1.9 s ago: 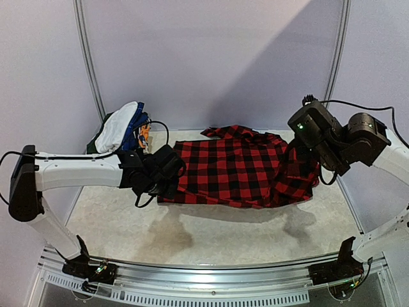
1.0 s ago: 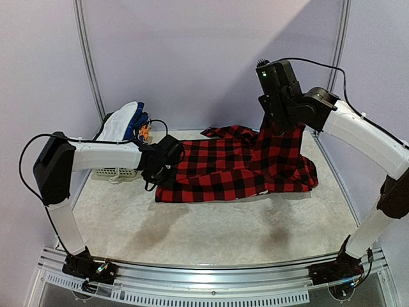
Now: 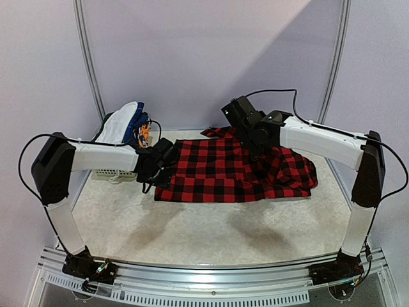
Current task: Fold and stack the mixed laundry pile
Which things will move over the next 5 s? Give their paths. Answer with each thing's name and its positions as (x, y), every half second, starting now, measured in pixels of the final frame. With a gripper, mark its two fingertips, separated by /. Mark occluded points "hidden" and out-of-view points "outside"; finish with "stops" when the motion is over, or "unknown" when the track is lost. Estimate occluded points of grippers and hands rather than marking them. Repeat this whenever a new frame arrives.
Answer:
robot's left gripper: (148, 177)/(165, 182) (147, 184)/(164, 187) (154, 190)/(170, 192) (180, 179)/(194, 180) (189, 181)/(200, 182) (192, 184)/(200, 185) (194, 184)/(202, 184) (197, 180)/(205, 181) (191, 186)/(202, 188) (197, 187)/(204, 188) (203, 187)/(203, 187)
robot's right gripper: (259, 124)/(260, 123) (224, 139)/(227, 138) (196, 164)/(213, 157) (251, 162)/(269, 159) (285, 183)/(303, 185) (299, 189)/(313, 199) (302, 191)/(309, 200) (308, 189)/(308, 189) (313, 187)/(314, 187) stops

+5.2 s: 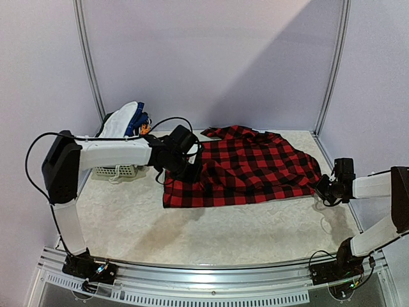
red and black plaid shirt: (241, 169) (241, 170) (241, 170) (241, 171) (241, 171) (241, 171) (241, 171) (241, 170) (240, 170) (241, 172) (243, 180)
robot's left gripper: (199, 181)/(199, 181) (185, 179)/(185, 179) (172, 181)/(186, 185) (153, 184)/(173, 190) (158, 201)/(175, 203) (168, 204)/(174, 205) (171, 203)/(173, 204) (171, 203)/(173, 204) (172, 203)/(172, 203) (163, 201)/(163, 201) (155, 210)/(155, 210)
robot's right gripper: (316, 189)/(317, 189) (317, 188)/(318, 189) (316, 187)/(320, 191) (317, 167)/(330, 181) (311, 182)/(323, 192) (312, 185)/(320, 192) (310, 187)/(318, 194) (313, 188)/(321, 196) (315, 192)/(315, 193) (321, 188)/(322, 188) (332, 192)/(332, 193)

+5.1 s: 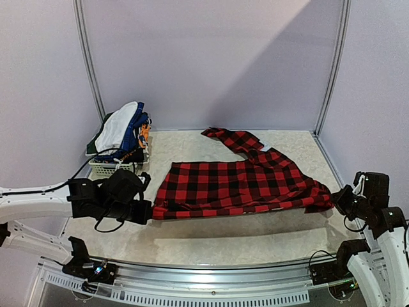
red and black plaid shirt: (243, 182) (241, 188) (238, 194) (236, 196) (236, 196) (236, 196) (236, 196) (236, 195) (236, 195) (237, 194) (237, 192)
robot's left gripper: (152, 214)/(152, 214) (131, 211)/(151, 215) (143, 178)/(160, 182) (160, 159)/(174, 161) (164, 157)/(175, 158) (169, 160)/(174, 161) (173, 160)/(173, 160) (175, 159)/(175, 159) (175, 158)/(175, 158) (175, 159)/(175, 159) (172, 151)/(172, 151)
robot's right gripper: (331, 195)/(333, 197) (334, 180)/(342, 194) (311, 158)/(322, 170) (289, 143)/(301, 150) (281, 151)/(294, 157) (278, 151)/(291, 156) (275, 145)/(288, 150) (277, 156)/(291, 160) (282, 159)/(287, 161) (283, 159)/(284, 159) (287, 146)/(287, 146)

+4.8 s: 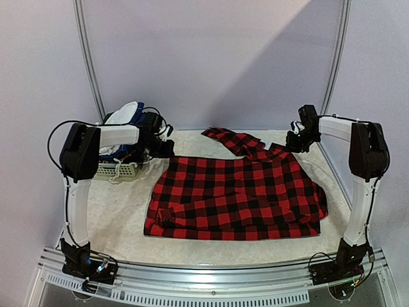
red and black plaid shirt: (237, 193) (237, 191) (237, 191) (238, 195) (240, 200) stops
robot's left gripper: (173, 155)/(173, 155) (170, 154)/(170, 154) (167, 157)/(167, 157) (175, 158)/(175, 158) (167, 180)/(167, 180) (162, 187)/(170, 189) (173, 166)/(182, 168) (178, 184)/(184, 186) (172, 187)/(181, 190) (165, 185)/(178, 190) (166, 185)/(179, 190)
robot's right gripper: (286, 150)/(286, 150) (288, 146)/(289, 146) (291, 147)/(291, 147) (294, 158)/(295, 158) (298, 174)/(300, 174) (298, 175)/(302, 177) (283, 158)/(288, 160) (279, 183)/(284, 184) (271, 151)/(282, 155) (258, 135)/(270, 139) (258, 144)/(268, 149)

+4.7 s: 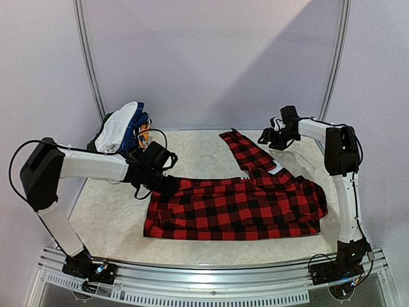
red and black plaid shirt: (240, 201) (240, 201) (240, 201) (240, 201) (239, 202) (237, 205) (235, 208) stops
robot's left gripper: (165, 186)/(178, 190) (166, 185)/(179, 189) (167, 186)/(179, 190) (167, 185)/(180, 189) (169, 179)/(181, 183) (170, 177)/(183, 181) (173, 177)/(185, 181) (199, 179)/(212, 186) (223, 187)/(237, 195) (227, 194)/(235, 199) (236, 199)/(236, 199)
robot's right gripper: (259, 141)/(269, 146) (257, 144)/(265, 150) (255, 148)/(258, 150) (252, 149)/(253, 149) (249, 139)/(249, 139) (246, 163)/(246, 163) (252, 180)/(253, 180) (261, 216)/(269, 214) (272, 207)/(283, 206) (273, 206)/(285, 205) (275, 204)/(287, 203)

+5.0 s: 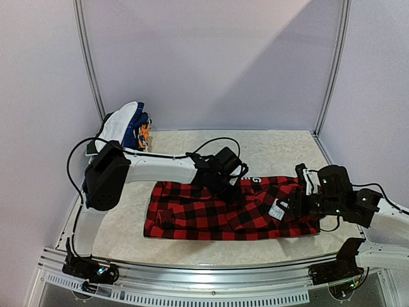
robot's left gripper: (236, 199)/(236, 199) (218, 183)/(218, 183) (225, 197)/(225, 197) (230, 198)/(230, 198) (225, 192)/(225, 192) (194, 177)/(195, 177) (183, 176)/(183, 176) (172, 187)/(177, 186) (151, 184)/(172, 181) (194, 182)/(210, 189) (189, 190)/(203, 196)
robot's right gripper: (277, 203)/(289, 201) (282, 186)/(295, 187) (264, 181)/(274, 181) (266, 196)/(276, 195) (270, 207)/(281, 206) (280, 168)/(297, 169) (281, 170)/(297, 171) (277, 173)/(293, 173) (268, 179)/(282, 179) (256, 193)/(267, 194) (259, 201)/(270, 201)

